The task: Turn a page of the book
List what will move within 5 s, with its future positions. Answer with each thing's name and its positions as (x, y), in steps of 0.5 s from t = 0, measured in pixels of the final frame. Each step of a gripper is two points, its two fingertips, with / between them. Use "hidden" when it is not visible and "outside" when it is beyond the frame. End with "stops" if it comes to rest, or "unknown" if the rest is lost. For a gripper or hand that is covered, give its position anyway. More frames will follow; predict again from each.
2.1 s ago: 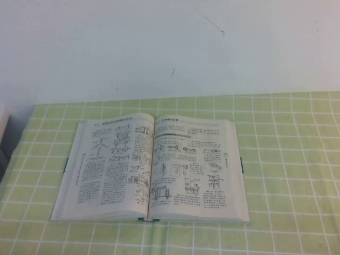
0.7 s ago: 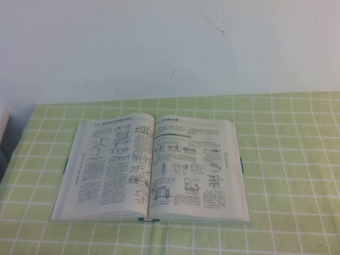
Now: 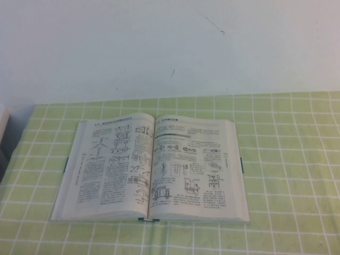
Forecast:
robot's left gripper: outside outside outside outside outside (8, 177)/(8, 177) (84, 154)/(84, 154) (132, 159)/(132, 159) (132, 178)/(132, 178) stops
robot's right gripper: outside outside outside outside outside outside outside (321, 188)/(321, 188) (246, 168)/(255, 164) (229, 166)/(239, 165) (224, 173)/(234, 175)

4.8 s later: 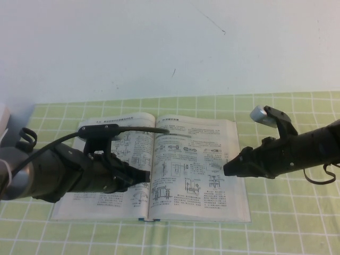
printed book page: (194, 166) (194, 166) (188, 164) (186, 163) (189, 164) (193, 165) (193, 166) (192, 165) (181, 157) (176, 154) (178, 147)
robot's left gripper: (132, 178)/(132, 178) (133, 179)/(133, 179) (135, 181)/(135, 181) (136, 181)/(136, 181) (138, 183)/(139, 183) (140, 183)/(140, 183) (143, 167)/(143, 167) (135, 169)/(135, 169) (136, 172)/(136, 172) stops
robot's right gripper: (225, 171)/(235, 173) (223, 174)/(233, 176) (216, 171)/(225, 175) (206, 169)/(213, 175) (202, 171)/(208, 176) (202, 156)/(207, 161) (229, 160)/(239, 160) (218, 173)/(229, 173) (197, 161)/(206, 165) (187, 154)/(199, 162) (179, 134)/(185, 145)

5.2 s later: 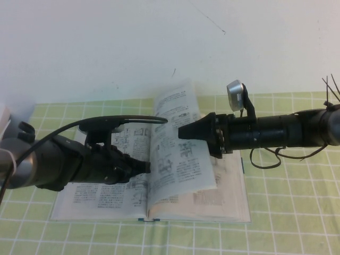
printed book page: (179, 145) (167, 135) (174, 138) (181, 141) (182, 142) (168, 140) (120, 143) (109, 166) stops
robot's left gripper: (137, 172)/(137, 172) (147, 169)/(147, 169) (158, 176)/(158, 176) (183, 212)/(183, 212) (186, 212)/(186, 212) (161, 187)/(161, 188) (126, 187)/(126, 187) (132, 206)/(132, 206) (147, 205)/(147, 205) (112, 131)/(112, 131) (123, 131)/(123, 131)
robot's right gripper: (179, 133)/(185, 145) (179, 121)/(184, 135) (172, 126)/(179, 139) (172, 125)/(178, 138) (171, 126)/(177, 139) (171, 126)/(176, 140) (171, 126)/(176, 139) (182, 156)/(182, 157) (199, 168)/(199, 168) (261, 78)/(261, 77) outside

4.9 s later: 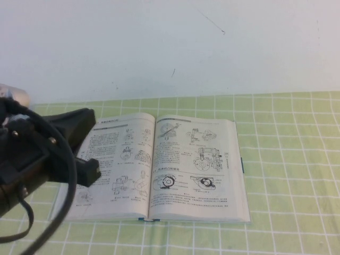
robot's left gripper: (98, 117)/(98, 117) (122, 235)/(122, 235) (15, 187)/(15, 187) outside outside outside outside outside outside stops

